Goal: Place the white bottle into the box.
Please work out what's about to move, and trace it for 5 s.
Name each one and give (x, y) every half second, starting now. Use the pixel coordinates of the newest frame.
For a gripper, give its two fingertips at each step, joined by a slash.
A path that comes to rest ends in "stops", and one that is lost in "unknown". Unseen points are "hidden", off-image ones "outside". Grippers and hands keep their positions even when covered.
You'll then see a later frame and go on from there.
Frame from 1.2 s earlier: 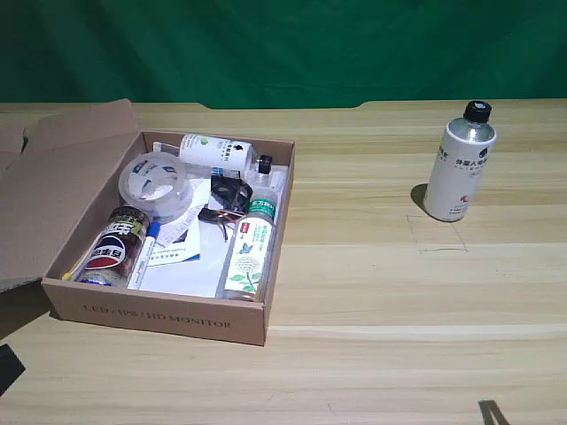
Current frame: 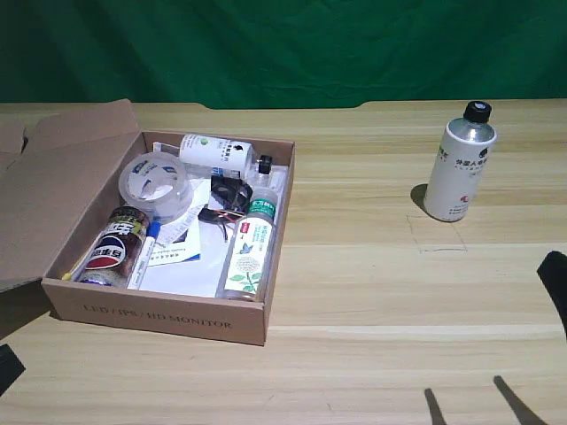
gripper: (560, 268)/outside outside (547, 183)/outside (481, 179)/(545, 173) (459, 157)/(517, 163) (453, 156)/(506, 161) (453, 159)/(505, 163) (442, 169)/(490, 174) (439, 159)/(491, 165) (449, 148)/(498, 157) (465, 156)/(512, 165)

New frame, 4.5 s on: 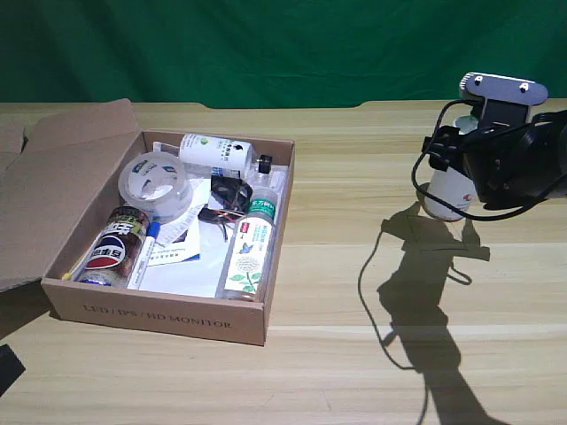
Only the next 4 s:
white bottle with black cap: (462, 164) (469, 161) (475, 162) (471, 157) (346, 142) (226, 130) (208, 168) (191, 205) (177, 234)
gripper: (452, 148)/(501, 157) (464, 156)/(510, 166) (448, 177)/(490, 185) (455, 178)/(489, 183) (403, 155)/(437, 149) (208, 174)/(244, 159) (151, 228)/(196, 207) (167, 124)/(211, 109) outside

